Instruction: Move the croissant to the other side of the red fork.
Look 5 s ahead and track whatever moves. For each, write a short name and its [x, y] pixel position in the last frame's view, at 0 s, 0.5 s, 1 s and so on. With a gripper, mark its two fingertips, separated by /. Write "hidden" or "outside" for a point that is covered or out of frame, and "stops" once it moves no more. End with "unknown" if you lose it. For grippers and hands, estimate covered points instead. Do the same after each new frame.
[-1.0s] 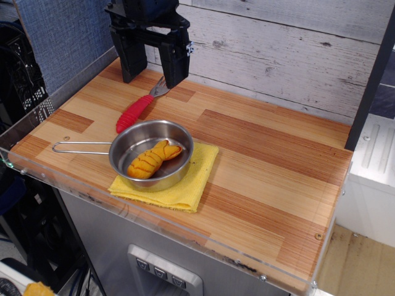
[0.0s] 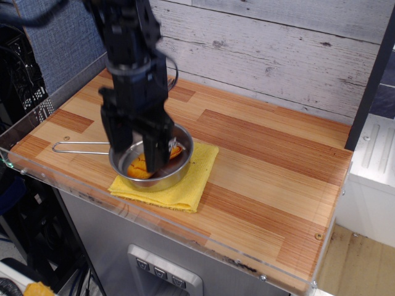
orange toy croissant: [152, 159] [152, 159] [152, 159] [152, 159] [152, 158] [124, 93] [82, 67] [79, 83] [88, 125] stops
black robot gripper: [121, 149]/[156, 168] [120, 142]/[154, 159] [132, 148]/[167, 165] [140, 154]/[170, 170] [143, 157]/[165, 170] [111, 89]/[135, 100] [70, 67]/[90, 75] [66, 75]/[87, 84] [63, 79]/[94, 92] [63, 61]/[96, 73] [76, 63]/[110, 74]

